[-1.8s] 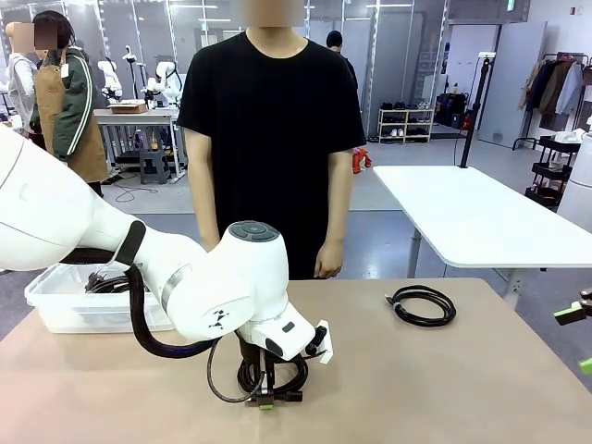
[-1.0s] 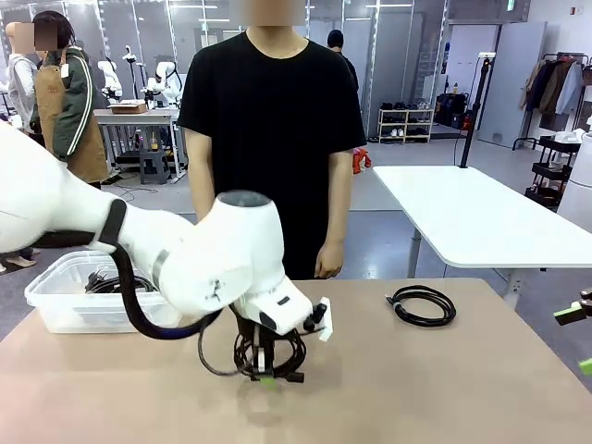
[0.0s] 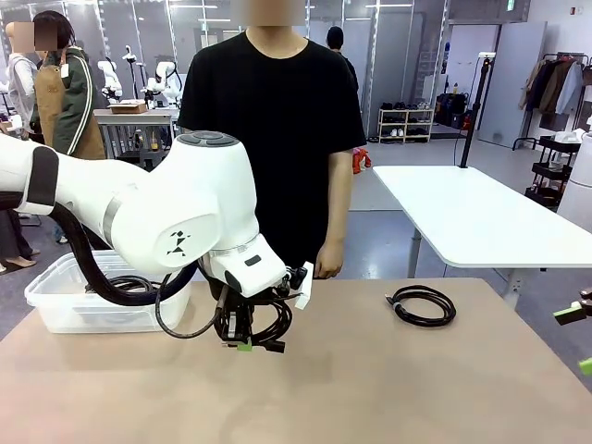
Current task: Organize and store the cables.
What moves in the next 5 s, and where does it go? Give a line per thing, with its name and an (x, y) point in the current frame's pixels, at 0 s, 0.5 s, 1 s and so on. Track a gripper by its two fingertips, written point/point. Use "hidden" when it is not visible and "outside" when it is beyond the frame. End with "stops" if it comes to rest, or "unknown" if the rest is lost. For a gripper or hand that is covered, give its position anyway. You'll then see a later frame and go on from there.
coiled black cable: (254, 321) (195, 279) (140, 247) (101, 236) (108, 253) (115, 278) (118, 289) stops
robot's left gripper: (247, 346)/(248, 339) (213, 322)/(215, 316) (111, 266)/(114, 261) (88, 262)/(90, 258) (100, 273)/(101, 269) (109, 294)/(110, 291) (104, 293)/(109, 278) (103, 285)/(107, 268) stops

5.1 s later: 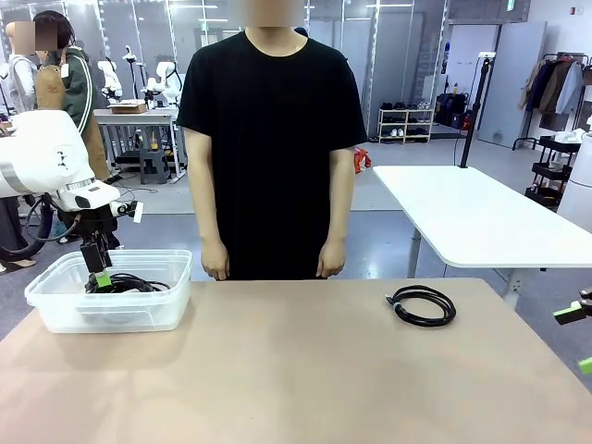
robot's left gripper: (104, 284)/(108, 267) (105, 280)/(107, 263) (76, 279)/(66, 266) (42, 292)/(24, 277) stops
robot's right gripper: (558, 322)/(581, 368) (551, 311)/(576, 355) (496, 269)/(504, 293) (463, 257)/(455, 269) (458, 262)/(443, 274) (448, 265)/(431, 275) (412, 285)/(382, 287) (418, 294)/(385, 295) (416, 300)/(383, 301) (401, 309)/(394, 309) (404, 309)/(393, 309)

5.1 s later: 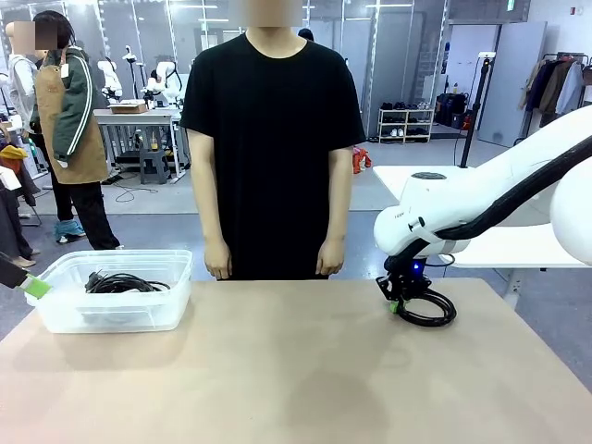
coiled black cable with grey tie: (425, 307) (422, 294) (412, 280) (401, 285) (389, 291) (374, 301) (332, 322) (300, 340) (287, 351) (286, 356) (286, 356)
robot's right gripper: (403, 309)/(395, 309) (399, 291)/(395, 292) (379, 280)/(374, 280) (357, 289)/(352, 289) (358, 290)/(353, 291) (353, 296)/(348, 297) (300, 322)/(295, 323) (264, 341)/(258, 342) (261, 348)/(248, 349) (274, 343)/(233, 345) (280, 327)/(237, 330)

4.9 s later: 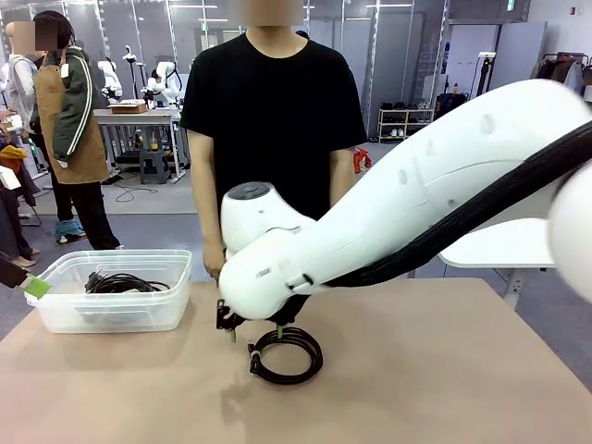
robot's left gripper: (43, 292)/(25, 277) (46, 292)/(30, 277) (114, 299)/(92, 286) (178, 308)/(147, 297) (179, 306)/(148, 294) (190, 318)/(158, 307) (238, 332)/(195, 328) (260, 350)/(216, 347) (267, 350)/(224, 350) (269, 350)/(227, 352) (272, 349)/(230, 354)
robot's right gripper: (276, 336)/(234, 338) (307, 296)/(266, 301) (384, 310)/(350, 323) (422, 311)/(391, 331) (422, 314)/(392, 334) (442, 301)/(420, 319) (521, 296)/(523, 323) (562, 298)/(571, 328) (565, 300)/(577, 333) stops

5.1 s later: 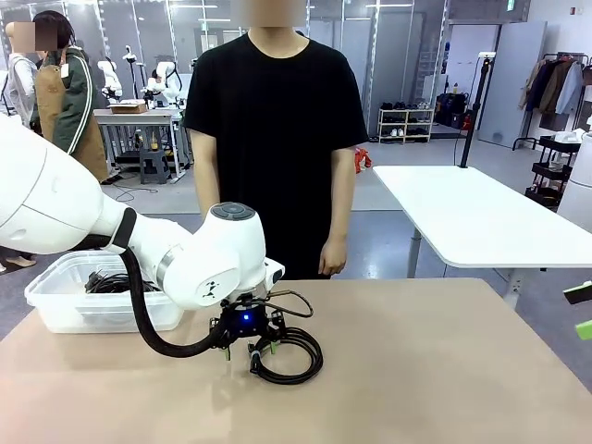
coiled black cable with grey tie: (286, 356) (286, 356) (285, 356) (287, 347) (261, 308) (254, 306) (242, 299) (182, 265) (131, 255) (125, 266) (120, 276)
robot's left gripper: (272, 349)/(231, 355) (255, 359)/(250, 359) (256, 359)/(253, 359) (258, 347)/(252, 348) (236, 303)/(230, 303) (227, 300)/(221, 300) (224, 296)/(218, 296) (163, 255)/(158, 255) (106, 247)/(101, 247) (93, 259)/(88, 259) (101, 271)/(84, 272)

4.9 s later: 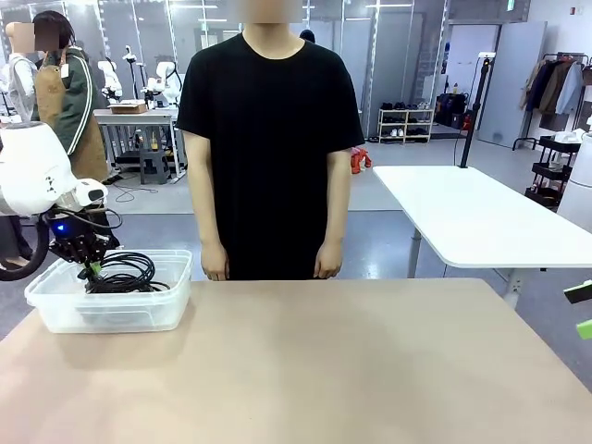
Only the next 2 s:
robot's left gripper: (98, 271)/(87, 271) (105, 265)/(72, 267) (105, 257)/(67, 259) stops

